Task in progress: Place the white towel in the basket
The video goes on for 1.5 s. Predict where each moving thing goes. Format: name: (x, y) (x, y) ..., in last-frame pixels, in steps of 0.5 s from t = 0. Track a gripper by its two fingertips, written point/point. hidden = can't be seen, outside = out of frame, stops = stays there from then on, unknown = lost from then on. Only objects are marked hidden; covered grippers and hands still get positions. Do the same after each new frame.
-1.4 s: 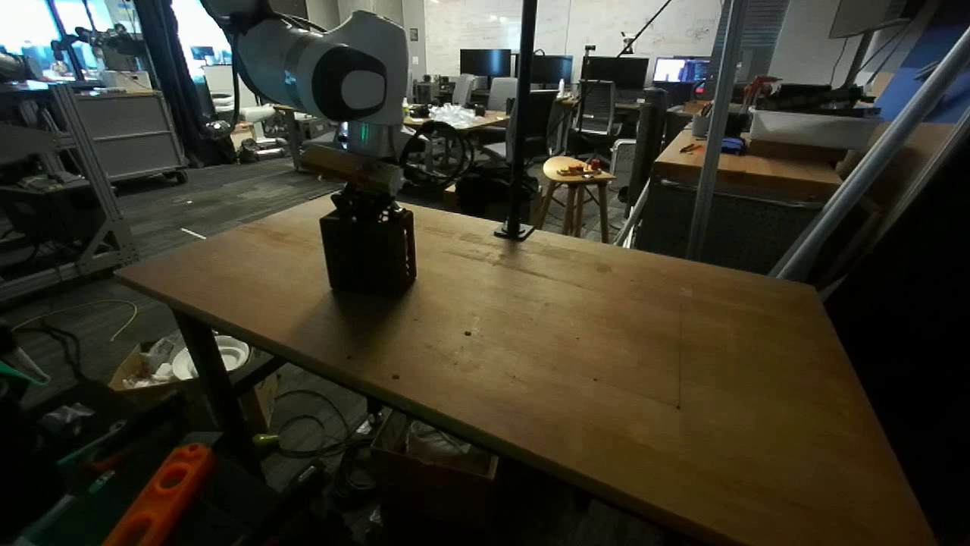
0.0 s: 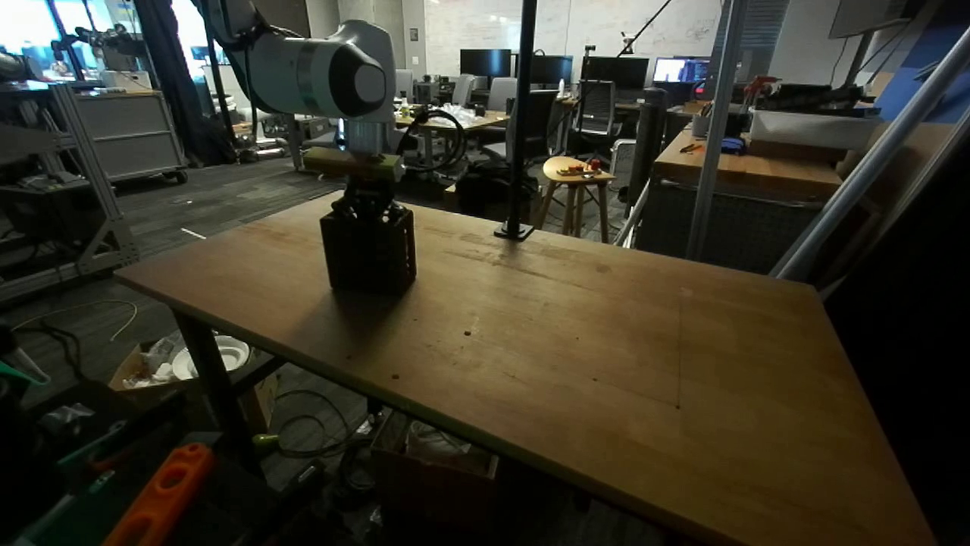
gripper: (371, 257)/(370, 257) (374, 257)/(374, 257) (403, 223)/(403, 223) (437, 154)/(436, 154)

